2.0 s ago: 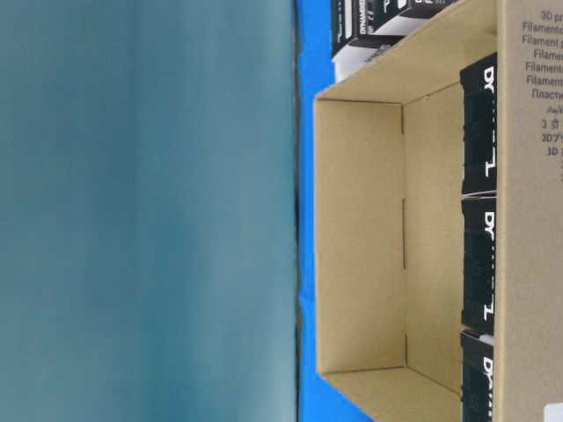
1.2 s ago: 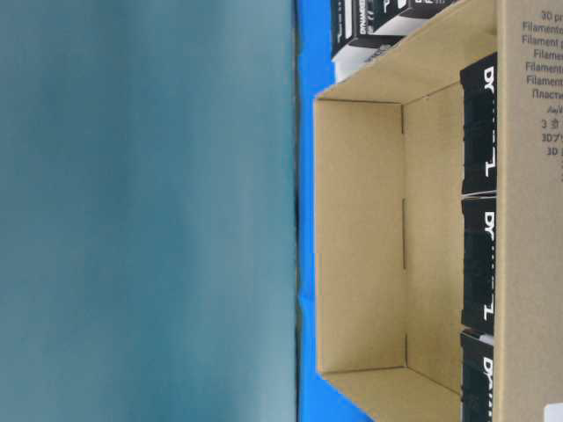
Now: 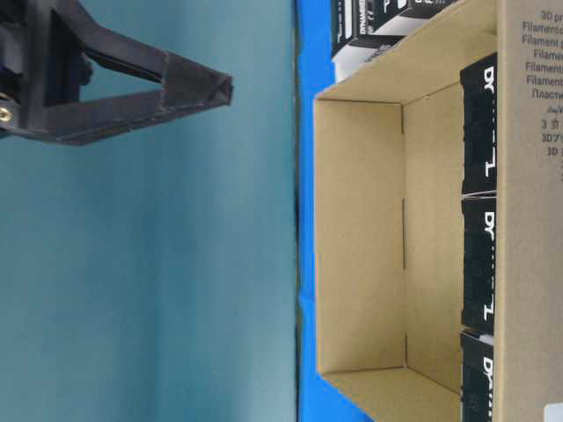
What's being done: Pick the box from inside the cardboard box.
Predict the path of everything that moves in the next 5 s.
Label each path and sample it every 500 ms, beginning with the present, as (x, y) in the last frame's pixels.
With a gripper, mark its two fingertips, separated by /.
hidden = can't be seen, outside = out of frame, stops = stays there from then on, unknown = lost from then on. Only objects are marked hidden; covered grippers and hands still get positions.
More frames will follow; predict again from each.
small black Dynamixel box: (523, 120) (523, 120) (523, 120) (523, 120) (523, 120) (523, 118) (501, 118) (463, 132) (430, 143) (420, 146) (419, 146)
black robot gripper: (231, 83)/(230, 97) (291, 121)/(283, 142) (330, 151)/(323, 151) (433, 138)/(425, 139) (519, 125)/(510, 128) (519, 124)/(511, 127) (489, 123)/(482, 126) (441, 137)/(434, 139) (402, 149)/(398, 151) (345, 160)/(338, 161) (153, 130)/(148, 133)

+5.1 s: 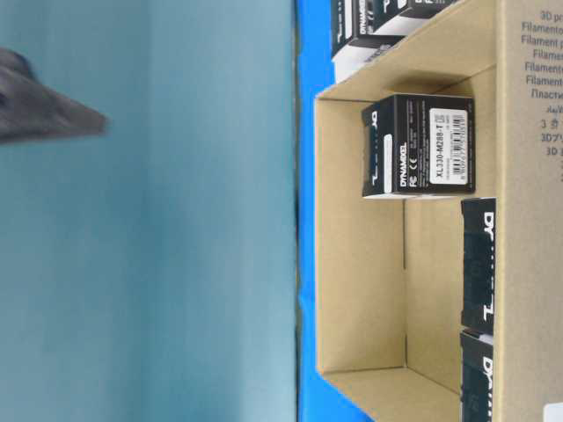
small black Dynamixel box: (419, 146) (419, 146) (419, 146) (419, 146) (419, 146) (419, 146) (419, 146) (416, 147) (350, 140) (136, 87) (53, 12)
black robot gripper: (106, 122)/(102, 126) outside (84, 76)/(83, 104) (221, 120)/(198, 143) (334, 149)/(295, 164) (385, 153)/(340, 164) (431, 148)/(382, 159) (455, 145)/(406, 157) (381, 137)/(339, 150) (175, 101)/(141, 121) outside

